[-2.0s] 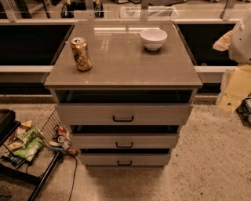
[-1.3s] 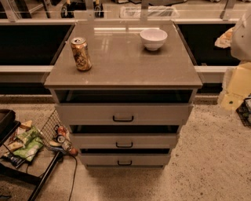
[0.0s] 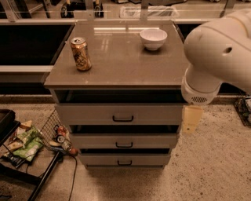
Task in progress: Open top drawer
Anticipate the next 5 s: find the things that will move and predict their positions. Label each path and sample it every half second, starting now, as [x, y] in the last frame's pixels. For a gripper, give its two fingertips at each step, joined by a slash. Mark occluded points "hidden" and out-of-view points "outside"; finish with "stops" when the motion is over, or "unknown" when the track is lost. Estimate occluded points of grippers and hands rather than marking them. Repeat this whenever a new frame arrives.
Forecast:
gray top drawer: [124, 108] [124, 108] [124, 108] [124, 108] [124, 108] [124, 108] [124, 109] [123, 115] stops
robot gripper with yellow fingers: [187, 133]/[183, 124] [180, 143]/[177, 133] [175, 147]/[172, 137] [170, 143]/[167, 134] [165, 140]/[163, 130] [161, 136]/[160, 125] [159, 132]/[159, 118] [164, 127]/[164, 120] [165, 128]/[164, 122] [164, 129]/[164, 122] [162, 131]/[162, 121]

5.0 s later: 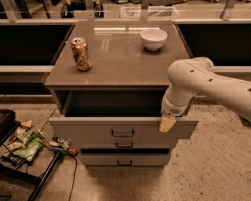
gray top drawer: [123, 116] [123, 116] [123, 116] [123, 119] [123, 128] [123, 132] [123, 130] [123, 131] [123, 131] [123, 137] [123, 143]
robot gripper with yellow fingers: [162, 131]/[162, 121] [164, 139]/[163, 124] [166, 145]/[165, 127] [164, 149]/[165, 133] [167, 151]/[167, 142] [168, 158]/[167, 147] [168, 157]/[167, 146] [167, 167]/[167, 150] [169, 179]/[168, 155] [169, 182]/[169, 163] [172, 183]/[171, 168]

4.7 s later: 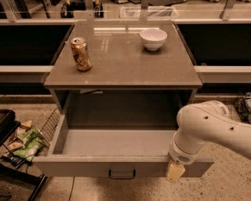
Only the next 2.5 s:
robot gripper with yellow fingers: [171, 182]/[170, 165] [173, 183]/[172, 170] [173, 183]/[172, 171] [172, 194]/[171, 174] [174, 199]/[172, 179] [188, 181]/[184, 165]

